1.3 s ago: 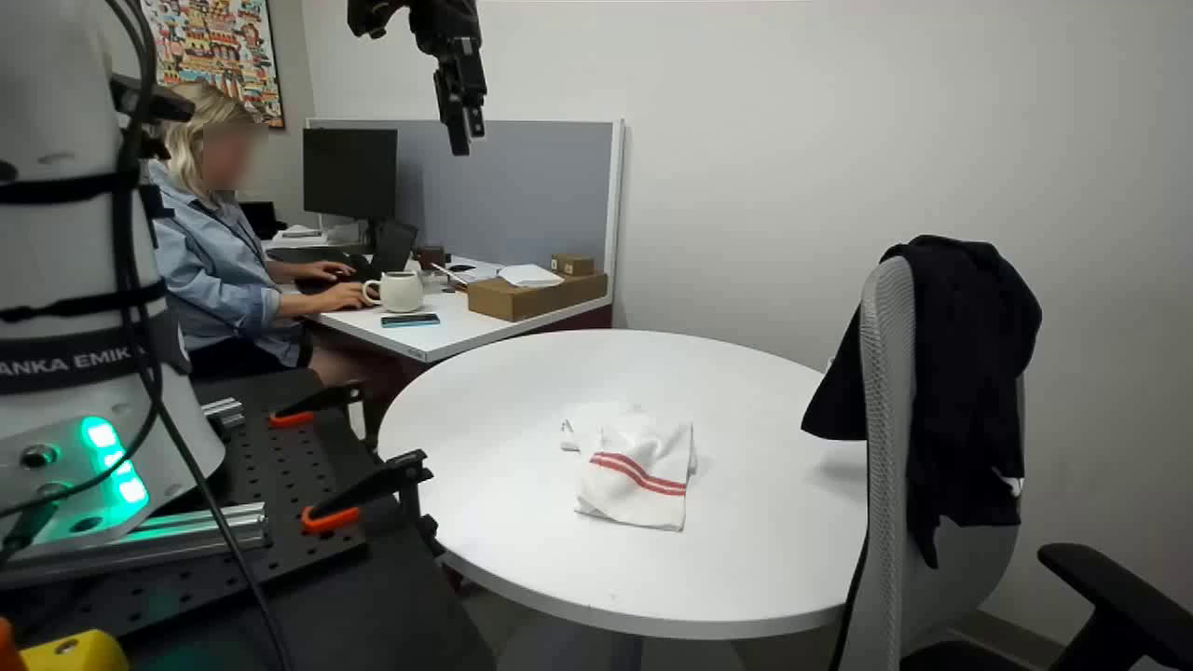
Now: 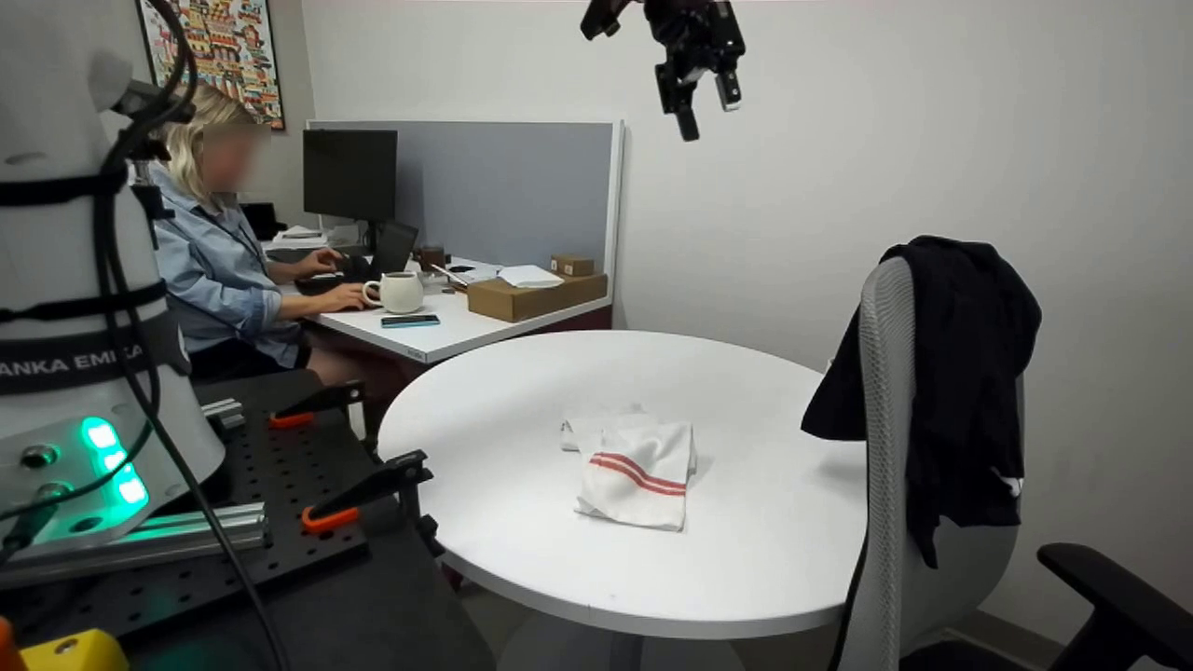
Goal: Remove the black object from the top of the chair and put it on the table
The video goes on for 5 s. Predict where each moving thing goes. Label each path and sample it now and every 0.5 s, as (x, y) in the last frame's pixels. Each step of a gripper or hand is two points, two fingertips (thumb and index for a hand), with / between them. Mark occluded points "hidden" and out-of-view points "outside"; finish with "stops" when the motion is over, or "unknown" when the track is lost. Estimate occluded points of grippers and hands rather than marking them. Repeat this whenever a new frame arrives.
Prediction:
black garment: (938, 378) (938, 378) (938, 378) (938, 378) (937, 376) (936, 375) (936, 374) (927, 314) (897, 228) (803, 127) (747, 173)
gripper: (736, 111)/(697, 140) (870, 141)/(822, 168) (948, 190)/(893, 214) (942, 260)/(888, 272) (955, 247)/(900, 259) (948, 244)/(903, 254) (938, 249)/(922, 253) (928, 235)/(922, 237) (900, 91)/(894, 93) outside (772, 57)/(767, 58)

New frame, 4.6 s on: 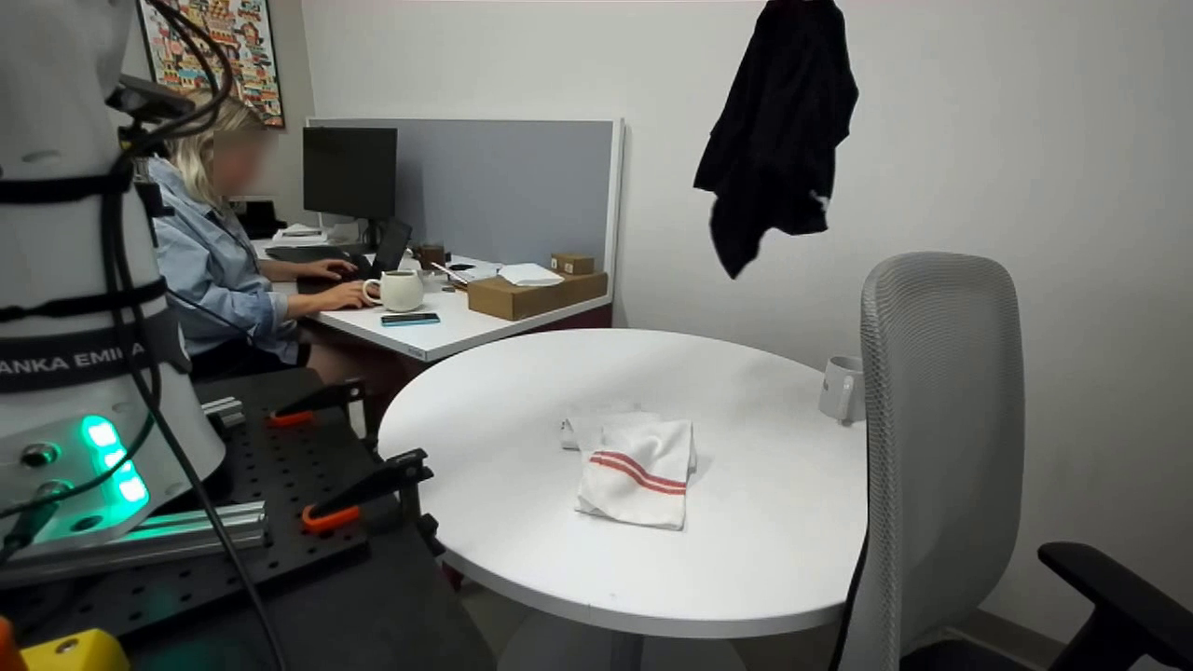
black garment: (775, 134) (742, 184) (748, 259) (765, 313) (719, 316) (704, 348) (700, 366) (694, 369) stops
human hand on the right: (360, 293)/(377, 293) (360, 291)/(376, 289) (360, 293)/(375, 293) (343, 280)/(358, 274) stops
gripper: (809, 2)/(803, 4) (770, 74)/(765, 75) (781, 154)/(777, 155) (792, 206)/(787, 206) (744, 219)/(740, 219) (725, 263)/(721, 263) (709, 296)/(705, 296) (681, 304)/(677, 304) (653, 328)/(636, 329) (652, 307)/(613, 308) (672, 283)/(630, 282)

